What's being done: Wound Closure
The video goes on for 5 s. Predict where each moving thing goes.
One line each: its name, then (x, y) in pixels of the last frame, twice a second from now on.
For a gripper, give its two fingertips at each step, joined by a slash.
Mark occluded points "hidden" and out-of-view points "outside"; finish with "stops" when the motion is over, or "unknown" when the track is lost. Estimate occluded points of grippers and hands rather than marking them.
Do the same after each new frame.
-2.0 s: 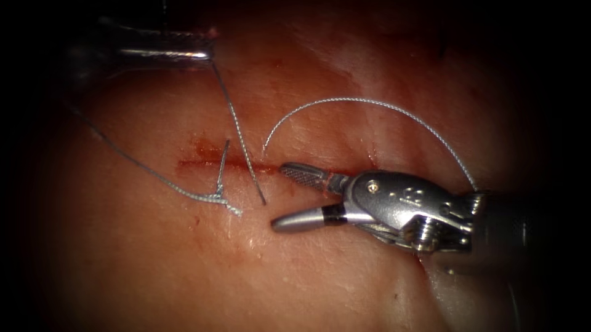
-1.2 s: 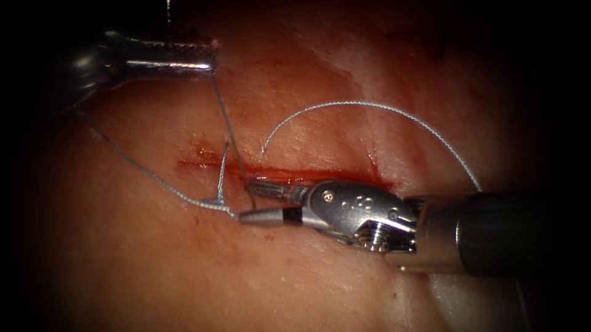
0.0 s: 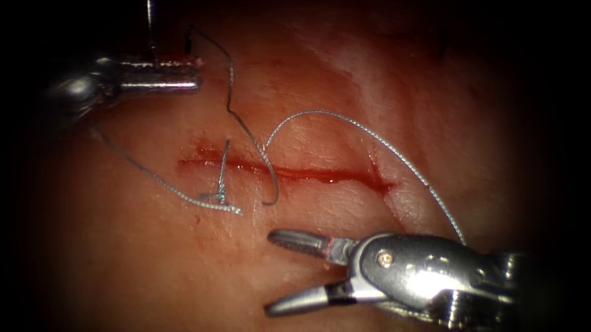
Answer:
curved suture needle: (165, 48) (109, 9) (117, 17) (128, 49) (108, 70) hidden hidden hidden (120, 78) stops
blue braided suture thread: (328, 157) (327, 157) (323, 159) (325, 175) (327, 188) (315, 186) (301, 189) (291, 199) (281, 210) (248, 214) (250, 219)
left gripper: (200, 64)/(199, 85) (132, 20)/(129, 39) (143, 31)/(141, 50) (149, 65)/(147, 86) (122, 87)/(119, 108) (78, 89)/(75, 110) (77, 91)/(74, 111) (103, 91)/(100, 112) (130, 91)/(127, 112) (137, 93)/(134, 113) (137, 94)/(135, 114)
right gripper: (269, 237)/(265, 310) (285, 192)/(274, 254) (249, 173)/(238, 213) (281, 262)/(278, 273) (286, 309)/(281, 325) (305, 266)/(295, 316) (309, 252)/(298, 310) (283, 281)/(277, 317) (258, 310)/(255, 325) outside (311, 295)/(300, 331)

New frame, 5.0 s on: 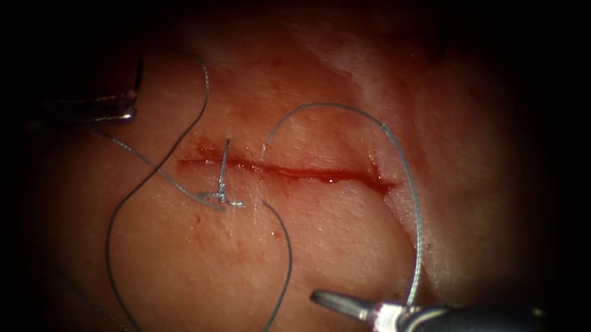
curved suture needle: (122, 80) (122, 81) (122, 82) (121, 83) (121, 83) (121, 83) (121, 83) (127, 89) (140, 103) (130, 100) (123, 93)
blue braided suture thread: (250, 219) (240, 200) (238, 201) (234, 203) (224, 221) (217, 228) (211, 231) (211, 233) (211, 236) (207, 222) (202, 208)
left gripper: (137, 94)/(135, 114) (137, 95)/(135, 115) (137, 96)/(135, 116) (136, 97)/(134, 117) (136, 97)/(134, 117) (136, 97)/(134, 117) (136, 98)/(134, 118) (146, 103)/(145, 124) (168, 116)/(169, 136) (154, 113)/(153, 134) (140, 107)/(137, 129)
right gripper: (311, 295)/(300, 331) (313, 204)/(301, 269) (277, 188)/(264, 248) (281, 222)/(277, 240) outside outside (415, 245)/(403, 314) (361, 170)/(350, 240) (302, 176)/(292, 238) (288, 192)/(281, 232) (299, 215)/(298, 225)

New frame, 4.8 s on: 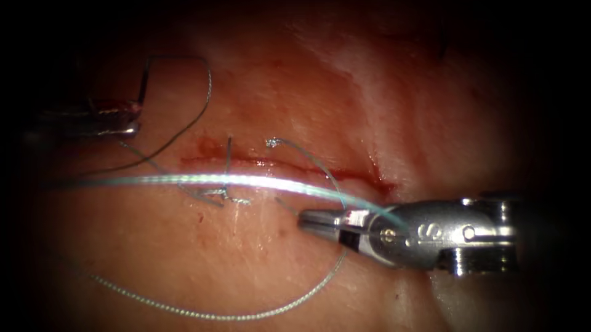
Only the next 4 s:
blue braided suture thread: (205, 205) (198, 213) (190, 215) (185, 211) (185, 207) stops
right gripper: (299, 215)/(298, 225) outside outside outside outside (490, 230)/(484, 300) (464, 202)/(455, 272) (438, 174)/(426, 244) (422, 158)/(408, 227)

